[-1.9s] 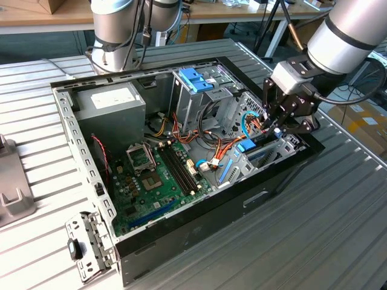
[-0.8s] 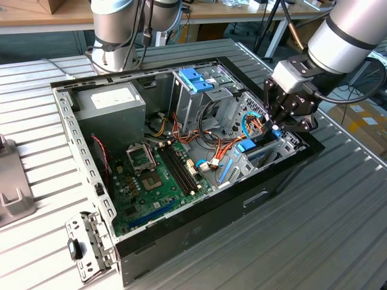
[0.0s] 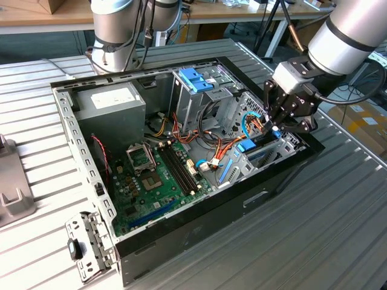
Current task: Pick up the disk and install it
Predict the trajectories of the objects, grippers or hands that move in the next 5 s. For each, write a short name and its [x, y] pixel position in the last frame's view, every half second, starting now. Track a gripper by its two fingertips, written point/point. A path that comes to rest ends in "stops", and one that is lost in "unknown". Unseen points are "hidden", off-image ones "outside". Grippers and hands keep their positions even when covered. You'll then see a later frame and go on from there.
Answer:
gripper: [268, 131]/[268, 131] [269, 129]/[269, 130] [270, 128]/[271, 128] [272, 127]/[272, 127] [274, 126]/[274, 126] [277, 124]/[277, 125] [279, 123]/[279, 123] [280, 122]/[280, 122] stops

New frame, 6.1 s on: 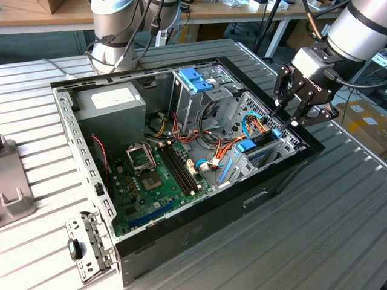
gripper: [277, 115]/[286, 127] [277, 115]/[286, 127] [276, 115]/[285, 127] [274, 115]/[284, 127] [274, 114]/[284, 126] [274, 113]/[284, 125] [272, 113]/[282, 125] [269, 113]/[279, 126] [266, 115]/[276, 127] stops

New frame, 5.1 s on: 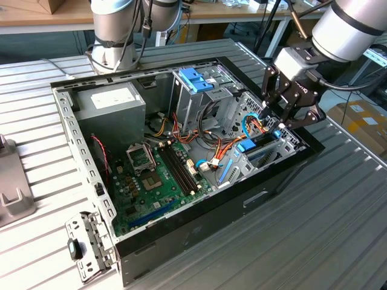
gripper: [265, 117]/[274, 129] [264, 118]/[274, 130] [264, 118]/[274, 130] [267, 122]/[271, 127] [268, 123]/[270, 126] [268, 123]/[270, 126] [268, 124]/[270, 127] stops

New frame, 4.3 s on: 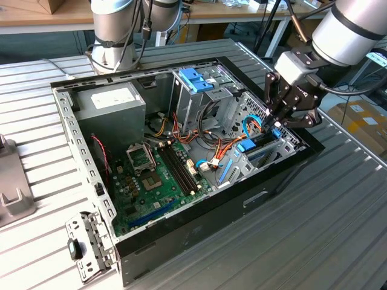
gripper: [268, 125]/[270, 127] [268, 126]/[270, 129] [269, 128]/[271, 130] [269, 129]/[271, 131] [269, 130]/[270, 132] [267, 128]/[269, 130] [266, 128]/[268, 130] [266, 129]/[268, 131] [265, 130]/[267, 133] [264, 134]/[266, 137] [264, 134]/[267, 139]

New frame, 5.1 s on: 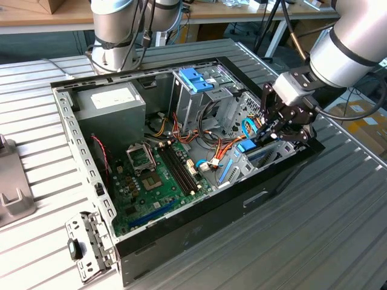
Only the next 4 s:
gripper: [264, 134]/[267, 139] [265, 132]/[269, 137] [268, 127]/[272, 132] [267, 127]/[267, 128] [265, 131]/[265, 131] [264, 132]/[264, 132] [263, 133]/[263, 133] [265, 131]/[265, 131] [267, 129]/[267, 129]

